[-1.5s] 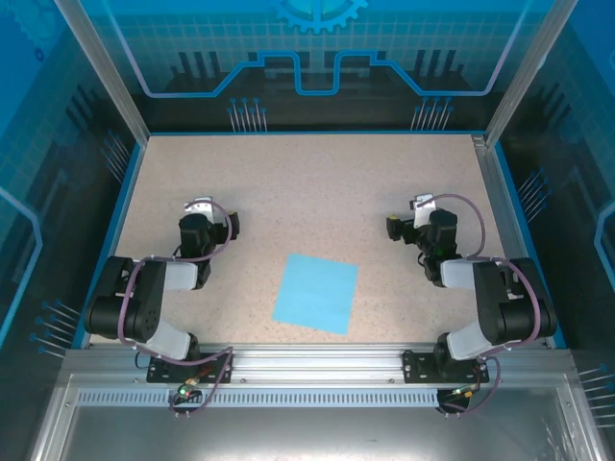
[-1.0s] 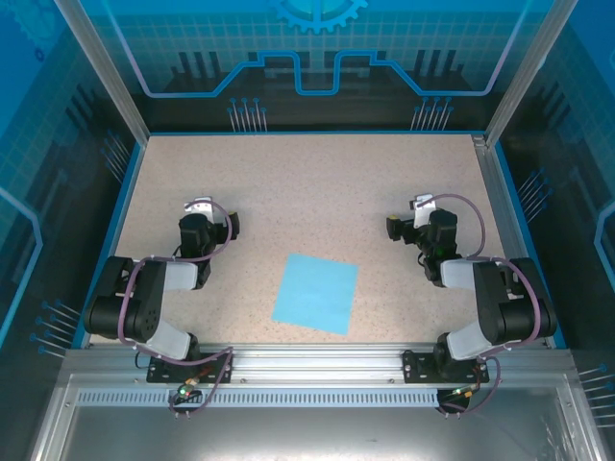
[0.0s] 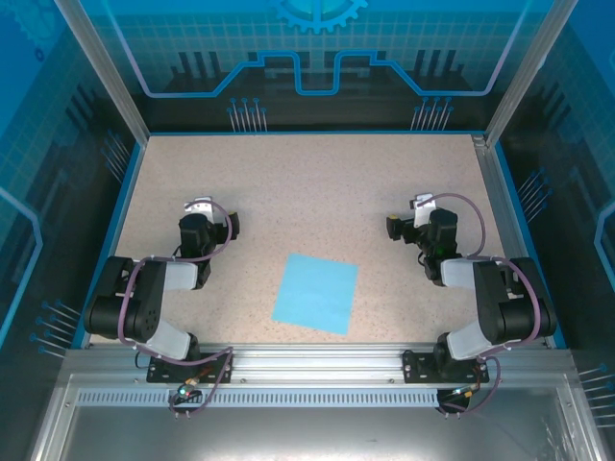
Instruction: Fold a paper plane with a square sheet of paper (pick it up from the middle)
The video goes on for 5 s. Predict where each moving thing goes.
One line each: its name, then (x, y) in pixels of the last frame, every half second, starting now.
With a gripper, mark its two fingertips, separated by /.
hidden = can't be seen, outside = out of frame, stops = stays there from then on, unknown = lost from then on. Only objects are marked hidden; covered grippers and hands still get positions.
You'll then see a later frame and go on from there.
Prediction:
light blue square paper sheet: (317, 293) (317, 293) (317, 293) (317, 293) (317, 293) (317, 278) (328, 241) (328, 241) (333, 245) stops
robot's left gripper: (197, 217)/(229, 214) (197, 217)/(229, 214) (181, 208)/(213, 196) (191, 231)/(219, 216) (221, 250)/(245, 236) (239, 260)/(263, 248) (259, 271)/(284, 262) (253, 260)/(279, 251) (253, 248)/(279, 239) (249, 238)/(274, 228) (253, 241)/(276, 230)
robot's right gripper: (393, 216)/(425, 210) (392, 218)/(423, 211) (391, 197)/(421, 199) (346, 225)/(368, 231) (309, 276)/(331, 277) (315, 267)/(336, 267) (322, 232)/(341, 229) (310, 242)/(330, 239) (315, 248)/(337, 245) (328, 227)/(360, 220) (326, 241)/(357, 235)

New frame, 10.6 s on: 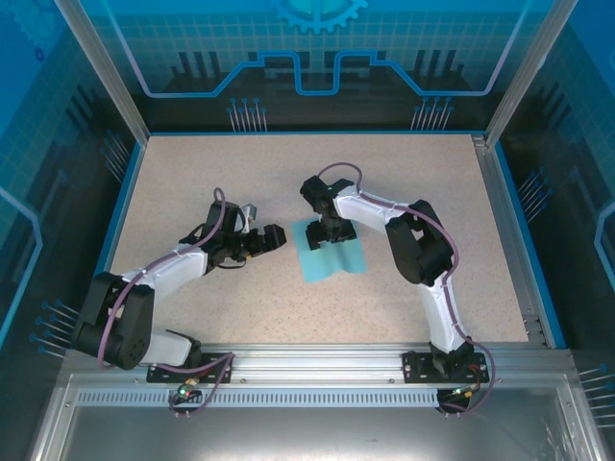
light blue square paper sheet: (330, 247) (324, 243) (313, 235) (317, 248) (328, 253) (336, 255) stops
robot's left gripper: (260, 248)/(284, 239) (260, 248)/(284, 239) (269, 246)/(290, 233) (273, 246)/(293, 232) (297, 255)/(318, 243) (312, 259)/(331, 249) (325, 258)/(337, 252) (324, 257)/(337, 251) (319, 256)/(334, 248) (322, 260)/(337, 251) (328, 259)/(337, 253)
robot's right gripper: (319, 247)/(342, 241) (325, 245)/(333, 243) (307, 230)/(315, 233) (316, 243)/(325, 247) (328, 246)/(342, 254) (342, 249)/(355, 256) stops

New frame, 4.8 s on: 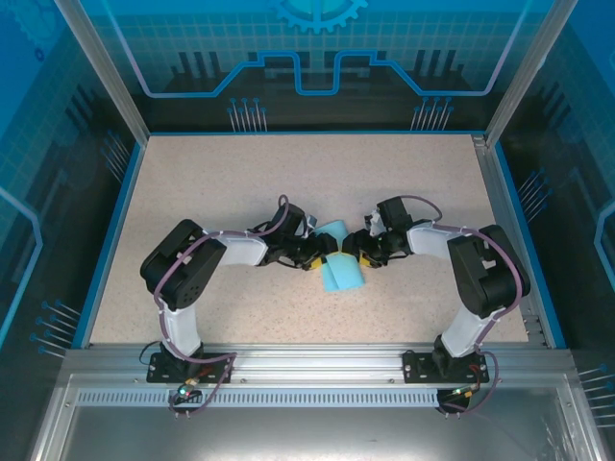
light blue square paper sheet: (339, 255) (338, 253) (336, 252) (332, 253) (329, 254) (327, 255) stops
robot's left gripper: (326, 261)/(338, 252) (332, 256)/(333, 256) (319, 248)/(320, 248) (320, 250)/(321, 250) (315, 252)/(317, 251) (315, 252)/(317, 252) (314, 254)/(318, 252) (293, 249)/(306, 245) (276, 244)/(290, 240) stops
robot's right gripper: (343, 252)/(355, 260) (343, 251)/(356, 259) (342, 252)/(356, 259) (336, 251)/(346, 255) (330, 260)/(342, 265) (331, 255)/(343, 260) (331, 256)/(344, 260) (328, 256)/(344, 261) stops

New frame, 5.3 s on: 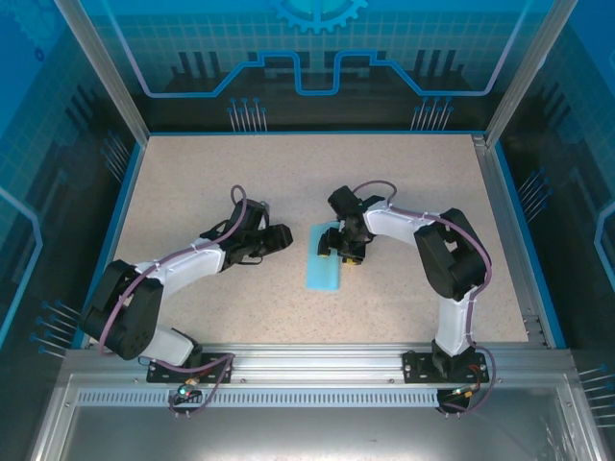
robot's left gripper: (275, 243)/(288, 238) (284, 248)/(295, 244) (304, 251)/(309, 250) (313, 252)/(313, 252) stops
robot's right gripper: (325, 257)/(345, 262) (326, 257)/(345, 262) (326, 257)/(345, 262) (326, 257)/(345, 262) (326, 257)/(345, 262) (325, 256)/(345, 261) (335, 236)/(336, 236) (331, 253)/(331, 253) (336, 260)/(336, 260) (333, 255)/(333, 255) (336, 268)/(336, 268)

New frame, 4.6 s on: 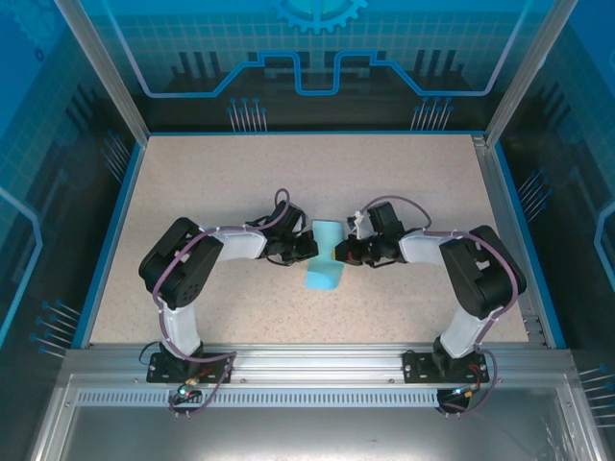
robot's right gripper: (333, 257)/(333, 257) (335, 268)/(335, 268) (333, 273)/(333, 273) (333, 273)/(333, 273) (334, 284)/(334, 284) (332, 283)/(332, 283) (333, 288)/(333, 288) (334, 284)/(334, 284) (335, 284)/(335, 284) (336, 248)/(336, 248) (338, 253)/(338, 253)

